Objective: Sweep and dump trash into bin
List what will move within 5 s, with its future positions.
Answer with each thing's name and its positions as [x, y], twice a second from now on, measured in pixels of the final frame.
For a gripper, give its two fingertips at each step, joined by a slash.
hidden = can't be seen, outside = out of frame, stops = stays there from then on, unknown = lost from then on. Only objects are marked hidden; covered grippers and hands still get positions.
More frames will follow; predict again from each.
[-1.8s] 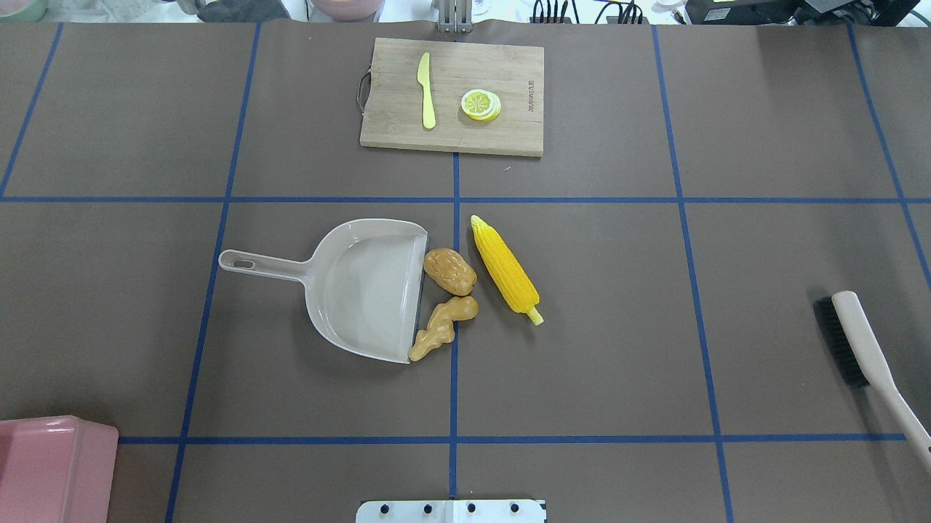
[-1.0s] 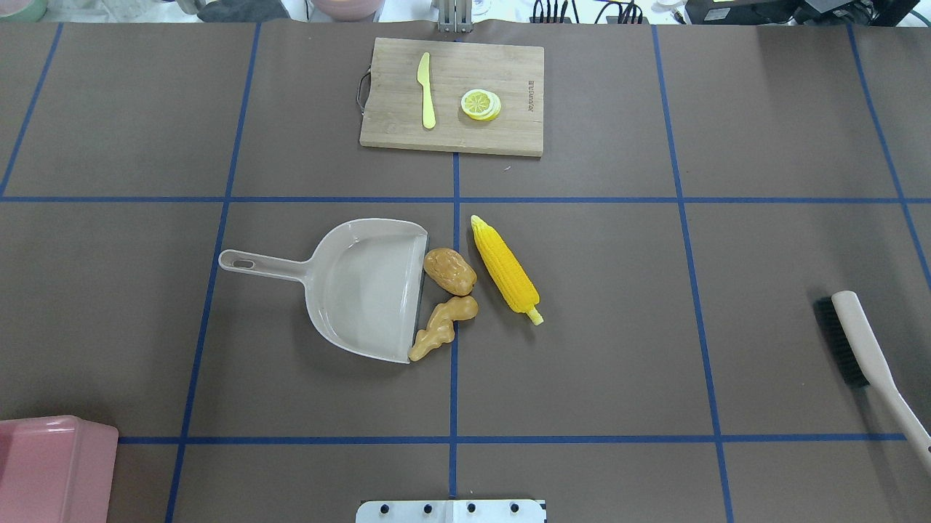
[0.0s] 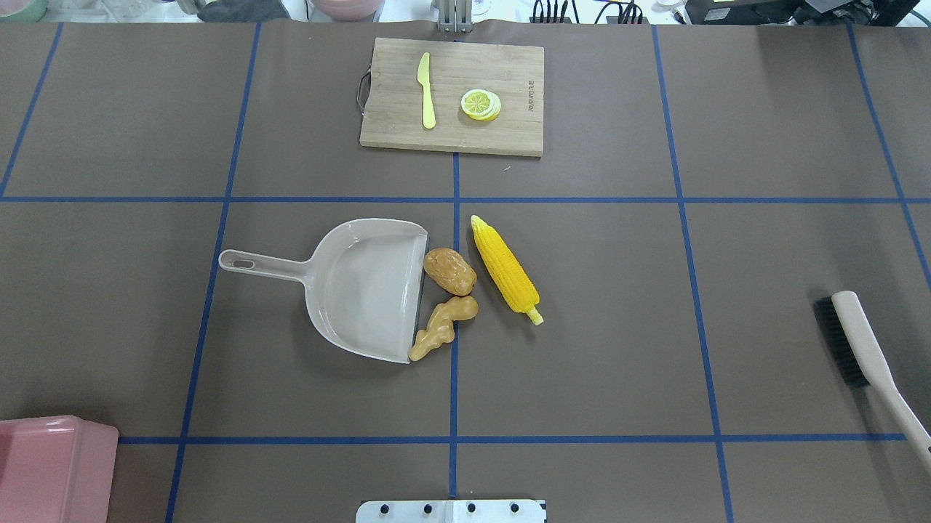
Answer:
robot's right gripper: outside outside outside [921, 331]/outside [918, 371]/outside [902, 396]/outside [888, 423]/outside [896, 432]/outside [892, 431]/outside [880, 429]/[929, 419] [875, 440]/[919, 431]

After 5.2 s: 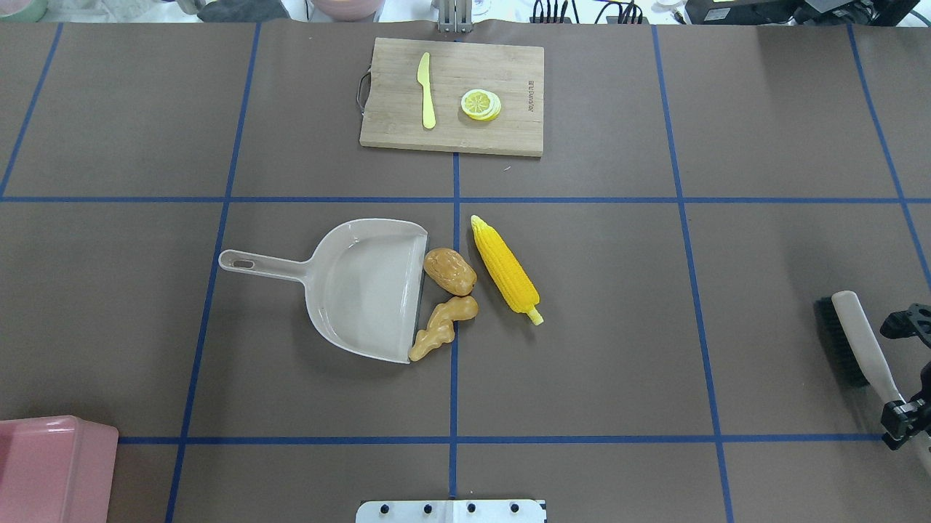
hand brush with black bristles: [871, 366] [871, 355] [864, 297] [813, 232] [718, 193] [668, 201] [634, 218] [609, 241] [583, 273] [562, 271] [530, 265]
robot's left gripper: outside outside outside outside outside/[19, 221] [98, 186]/[128, 231] [198, 218]/[217, 270] [232, 231]/[236, 289] [244, 233]/[240, 290] [248, 230]/[242, 284] [256, 228]/[252, 279]
robot's right gripper: [883, 443]/[910, 437] [888, 438]/[903, 435] [870, 375]/[885, 372] [790, 290]/[806, 289] [707, 272]/[722, 271] [660, 272]/[674, 274] [625, 279]/[640, 283] [596, 310]/[611, 312] [581, 343]/[596, 344] [551, 339]/[566, 340] [513, 326]/[528, 326]

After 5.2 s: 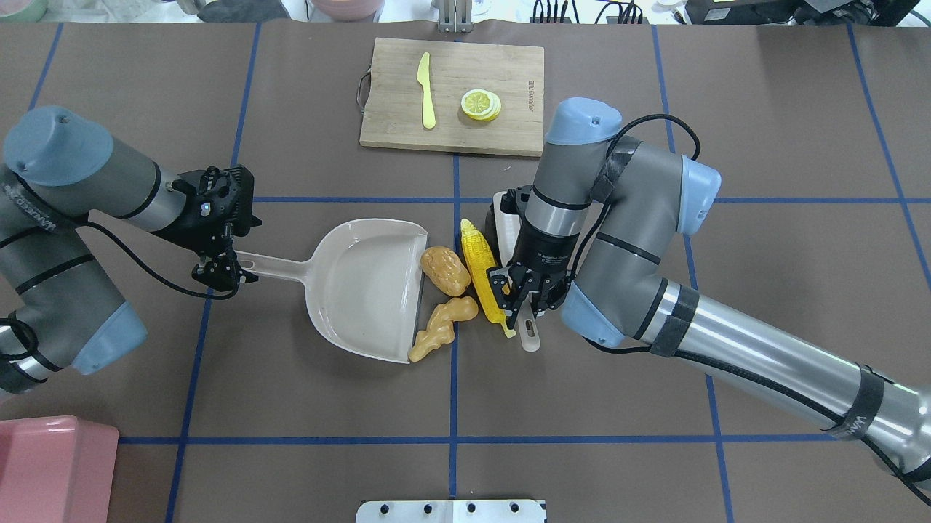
hand brush with black bristles: [514, 260] [518, 285] [500, 296] [481, 306] [461, 312] [443, 316] [432, 315] [449, 312] [478, 309] [453, 307] [416, 307]
yellow corn cob: [486, 276] [475, 281] [460, 281] [445, 281] [428, 281] [408, 282] [401, 283] [402, 283] [404, 282] [391, 281] [374, 279]
brown potato: [445, 270] [438, 276] [425, 276] [411, 276] [396, 276] [379, 274] [373, 273] [373, 273] [374, 273] [363, 269] [349, 264]
tan ginger root: [442, 325] [433, 339] [430, 341] [429, 342] [416, 343] [398, 342] [396, 341] [397, 341] [398, 341] [386, 338] [370, 335]
robot's left gripper: [261, 229]/[257, 279] [271, 233]/[266, 282] [268, 237]/[263, 285] [266, 241]/[260, 289] [258, 247]/[251, 295] stops
robot's right gripper: [502, 331]/[517, 331] [513, 353]/[529, 353] [509, 392]/[524, 391] [486, 390]/[502, 389] [458, 385]/[474, 384] [438, 391]/[454, 390] [421, 391]/[437, 391] [460, 388]/[476, 389] [476, 378]/[491, 379] [445, 374]/[460, 374] [405, 378]/[421, 378]

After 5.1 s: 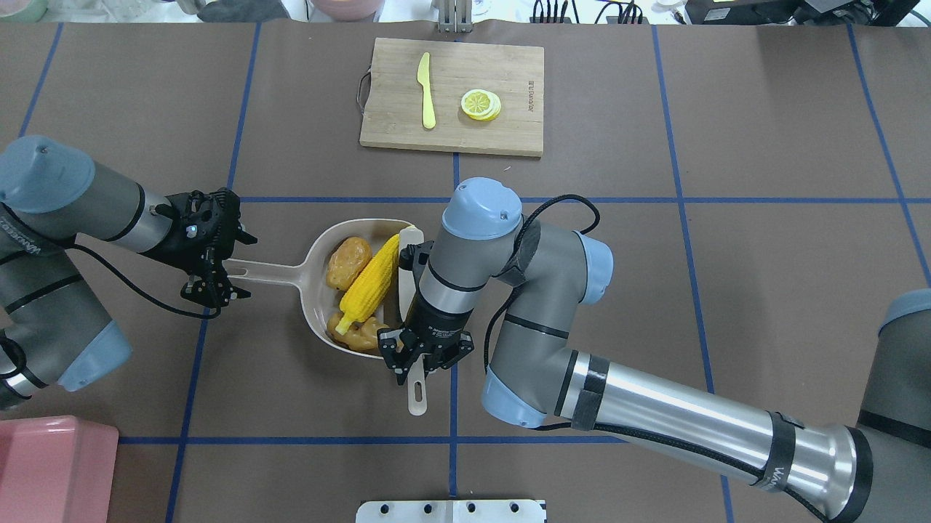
beige dustpan: [346, 286] [345, 286] [345, 286] [345, 285] [345, 279] [339, 266] [334, 252] [315, 244] [238, 262] [136, 285] [47, 305]
hand brush with black bristles: [412, 307] [400, 311] [408, 316] [443, 325] [495, 325] [572, 314] [649, 303] [723, 296] [782, 310] [801, 328] [808, 346]
yellow corn cob: [372, 279] [364, 279] [368, 279] [371, 276] [371, 271] [369, 256] [368, 242] [353, 232] [275, 246] [167, 268] [71, 288]
brown potato: [348, 263] [341, 259] [340, 260] [341, 259] [341, 255] [333, 241] [326, 228] [306, 220] [227, 239] [122, 265] [29, 288]
tan ginger root: [368, 334] [368, 333] [368, 332] [369, 327] [371, 320] [370, 307] [369, 293] [355, 285] [278, 303] [178, 326] [76, 351]
robot's left gripper: [253, 246]/[246, 295] [250, 246]/[243, 295] [251, 246]/[244, 295] [252, 250]/[246, 294] [254, 263]/[251, 283] [254, 262]/[251, 282] [247, 249]/[244, 269] [221, 243]/[220, 263] [140, 274]/[140, 296] [27, 308]/[29, 331] outside
robot's right gripper: [402, 380]/[418, 379] [388, 385]/[405, 385] [396, 390]/[413, 391] [428, 404]/[444, 404] [478, 399]/[495, 401] [562, 381]/[578, 383] [623, 380]/[640, 382] [724, 377]/[740, 377] [797, 387]/[811, 386] [812, 403]/[825, 402] [823, 423]/[837, 422]

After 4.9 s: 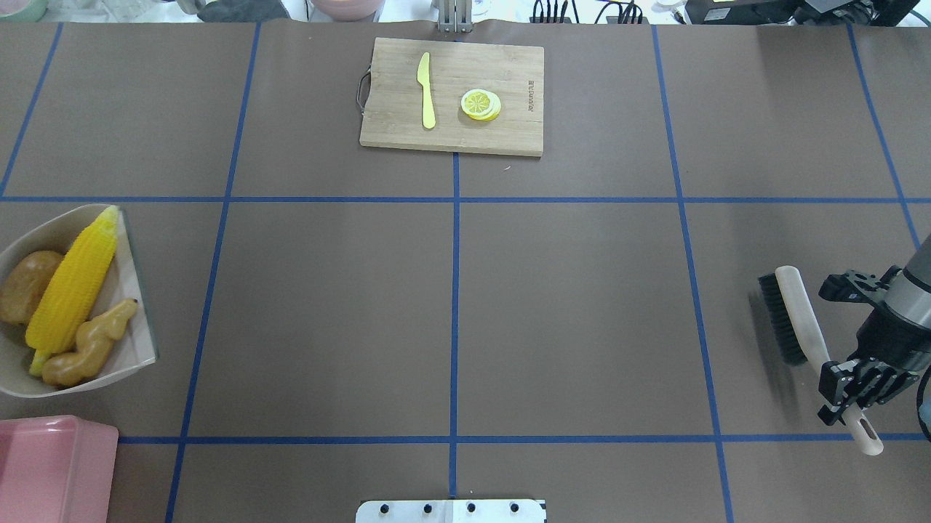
hand brush with black bristles: [809, 344] [806, 356] [800, 358] [789, 353] [780, 353] [772, 353] stops
yellow corn cob: [71, 288] hidden hidden hidden hidden hidden hidden hidden hidden hidden [50, 518]
brown potato: [29, 288] hidden hidden hidden hidden hidden hidden hidden hidden hidden [7, 508]
tan ginger root: [90, 346] [8, 375] hidden hidden hidden hidden hidden hidden hidden hidden hidden
robot's right gripper: [822, 420]/[836, 420] [821, 433]/[835, 432] [815, 433]/[830, 432] [802, 427]/[816, 427] [789, 424]/[823, 423] [784, 419]/[834, 417] [794, 395]/[845, 396] [830, 300]/[883, 304] [884, 223]/outside outside outside

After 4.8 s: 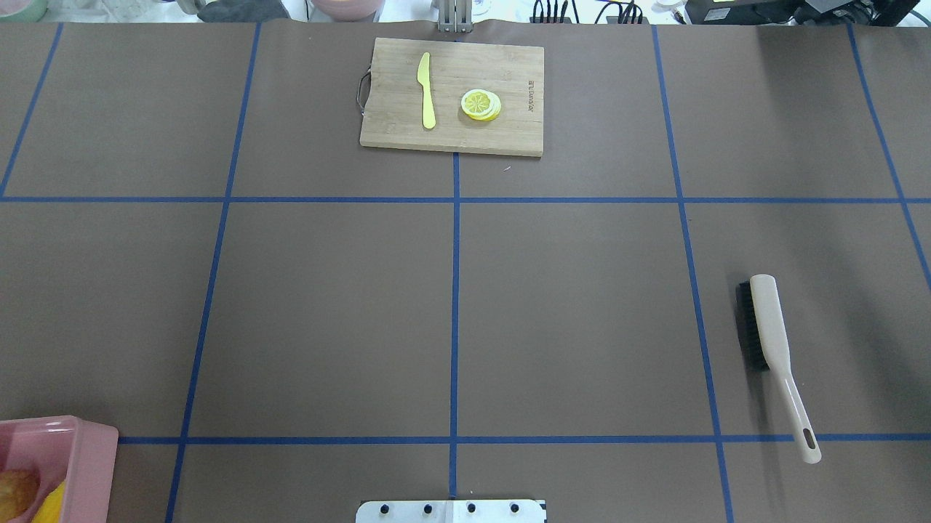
beige dustpan: hidden hidden hidden hidden hidden [126, 332] [206, 296] [286, 259] [347, 245] [359, 258] [364, 264]
brown potato: [12, 494] [3, 516] [3, 495] stops
robot's left gripper: outside outside outside outside outside [34, 309]/[31, 334] [162, 236]/[159, 258] [233, 221]/[231, 241] [254, 229]/[251, 248] [266, 241]/[262, 260] [270, 245]/[267, 265]

